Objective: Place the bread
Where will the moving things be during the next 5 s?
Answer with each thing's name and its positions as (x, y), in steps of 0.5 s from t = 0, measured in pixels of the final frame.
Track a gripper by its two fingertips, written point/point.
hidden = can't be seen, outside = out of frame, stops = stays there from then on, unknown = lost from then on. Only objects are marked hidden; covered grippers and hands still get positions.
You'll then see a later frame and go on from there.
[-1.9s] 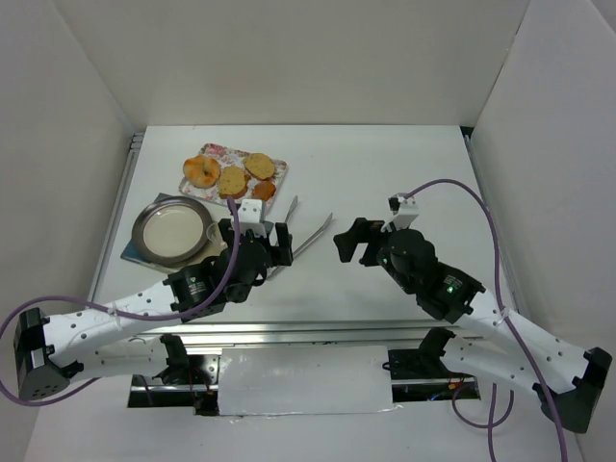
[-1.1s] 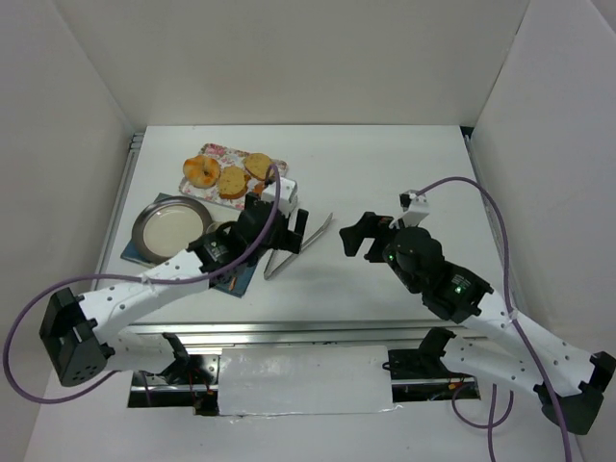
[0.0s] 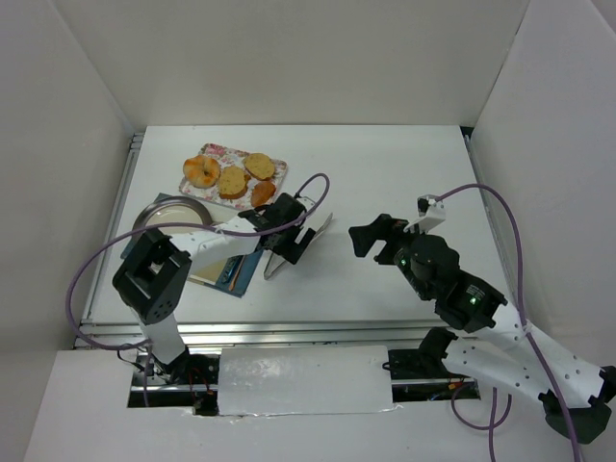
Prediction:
metal tongs: (295, 238) (295, 238) (294, 236) (292, 235) (292, 235) (291, 234) (289, 232) (292, 213) (260, 178) (231, 154) (209, 163)
robot's left gripper: (269, 238)/(295, 255) (274, 229)/(300, 246) (273, 232)/(299, 248) (272, 234)/(298, 249) (275, 235)/(297, 248) (278, 235)/(297, 246) (274, 234)/(293, 245) (282, 216)/(301, 227) (263, 163)/(284, 171) (210, 163)/(231, 166) (184, 180)/(206, 180)
robot's right gripper: (351, 226)/(382, 230) (351, 227)/(382, 230) (353, 227)/(383, 231) (354, 227)/(384, 231) (354, 227)/(384, 231) (355, 227)/(385, 231) (355, 227)/(385, 231) (355, 227)/(385, 231) (345, 235)/(373, 236) (334, 251)/(358, 247) (325, 260)/(348, 254)

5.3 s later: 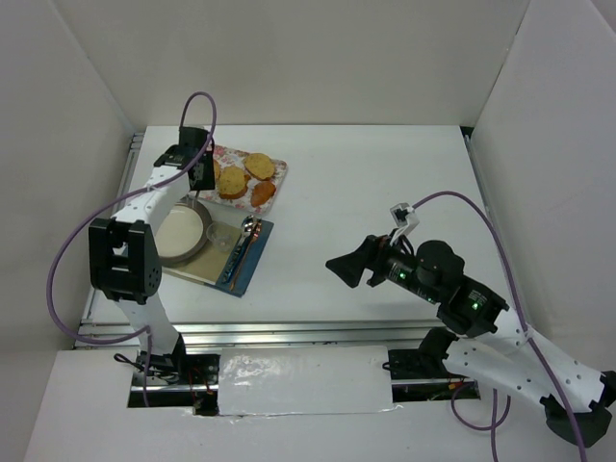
metal tongs: (197, 167) (196, 170) (194, 175) (196, 180) (193, 174) (182, 193) (175, 230) (176, 251) (176, 246) (181, 227) (204, 212)
round golden bread roll: (201, 171) (201, 171) (202, 171) (202, 170) (195, 159) (178, 169) (167, 204) (167, 227) (168, 228) hidden hidden
robot's left gripper: (181, 187)/(204, 186) (180, 184)/(203, 183) (178, 189)/(202, 187) (191, 192)/(198, 191) (190, 187)/(196, 186) (176, 193)/(183, 191) (172, 248)/(179, 245) (176, 261)/(183, 259) (169, 261)/(189, 252) (166, 234)/(188, 224) (206, 211)/(228, 209)

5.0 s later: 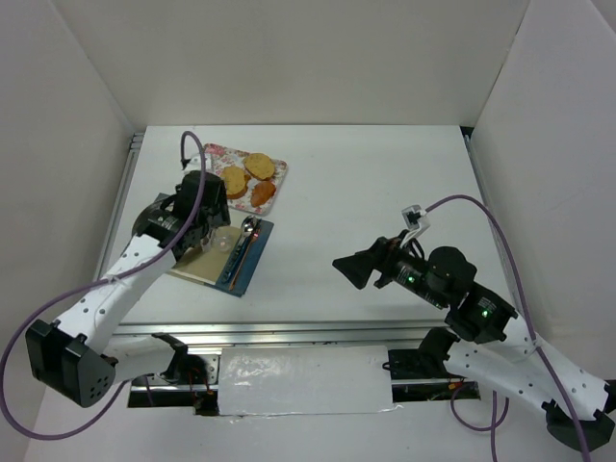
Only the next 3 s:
metal tongs: (200, 212) (259, 222) (288, 235) (299, 239) stops
robot's left gripper: (200, 213)/(223, 210) (259, 227)/(278, 232) (276, 237)/(293, 244) (288, 240)/(305, 247) (285, 236)/(312, 247) (279, 197)/(312, 207) (219, 228)/(254, 234)
robot's right gripper: (332, 259)/(354, 252) (343, 252)/(365, 248) (345, 251)/(368, 247) (342, 251)/(366, 247) (343, 250)/(367, 246) (357, 240)/(383, 241) (353, 238)/(379, 239)

